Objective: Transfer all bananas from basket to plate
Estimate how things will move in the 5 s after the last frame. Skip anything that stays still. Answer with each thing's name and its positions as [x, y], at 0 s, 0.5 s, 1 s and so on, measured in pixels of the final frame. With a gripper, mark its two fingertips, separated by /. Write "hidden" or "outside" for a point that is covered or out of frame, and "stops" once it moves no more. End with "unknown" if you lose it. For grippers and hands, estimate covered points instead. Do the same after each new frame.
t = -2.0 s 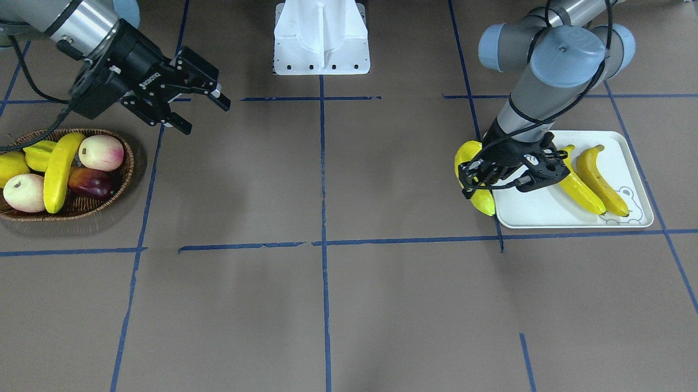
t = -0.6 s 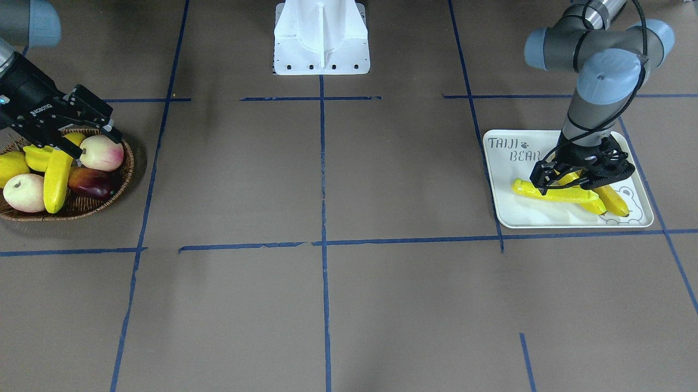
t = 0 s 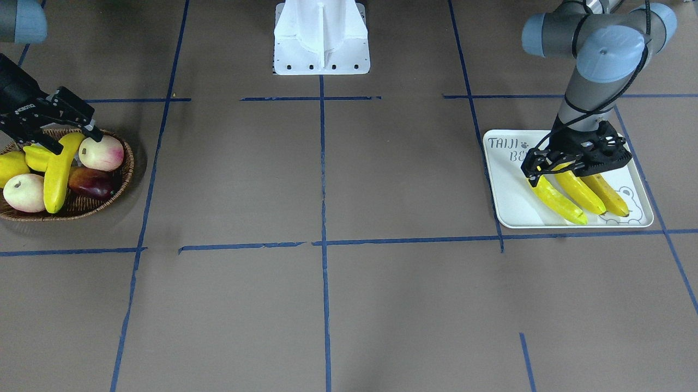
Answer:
large yellow banana: [59, 171] [59, 171] [59, 171] [59, 171] [58, 169] [57, 164] [103, 156] [243, 142] [305, 131] [323, 121] [325, 120]
robot's left gripper: [572, 175]/[533, 184] [561, 167]/[522, 175] [557, 167]/[518, 175] [554, 167]/[516, 175] [552, 168]/[513, 176] [549, 166]/[511, 174] [513, 163]/[476, 172] [430, 148]/[397, 152] [378, 137]/[350, 134] [353, 136]/[323, 132] [341, 135]/[310, 132]
robot's right gripper: [101, 139]/[63, 152] [63, 135]/[23, 145] [66, 147]/[30, 145] [80, 151]/[44, 147] [79, 151]/[59, 149] [64, 140]/[51, 140] [121, 136]/[108, 139] [278, 120]/[264, 126] [324, 94]/[311, 103] [332, 90]/[319, 99] [334, 88]/[321, 98]

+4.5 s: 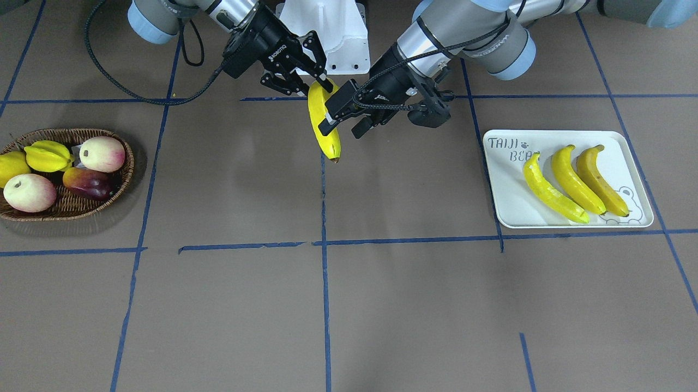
yellow banana: [552, 193] [552, 193] [552, 193] [552, 193] [552, 193] [552, 193] [552, 193] [552, 192] [551, 192] [555, 187] [561, 181]
large yellow banana: [324, 121] [325, 120] [326, 120] [364, 134] [416, 154] [478, 163] [543, 168] [570, 175] [559, 182] [552, 186] [546, 187]
robot's left gripper: [353, 136]/[322, 133] [340, 135]/[310, 132] [327, 136]/[316, 135] [331, 140]/[320, 138] [402, 171]/[392, 172] [541, 180]/[532, 182] [586, 182]/[577, 186] [585, 192]/[577, 196] [593, 185]/[568, 197] [598, 183]/[570, 194] [674, 182]/[637, 186]
robot's right gripper: [332, 90]/[320, 99] [334, 88]/[321, 98] [334, 88]/[321, 97] [339, 72]/[307, 97] [308, 85]/[272, 107] [245, 101]/[200, 115] [200, 114]/[152, 128] [181, 121]/[132, 134] [145, 132]/[93, 145] [67, 140]/[7, 154] outside

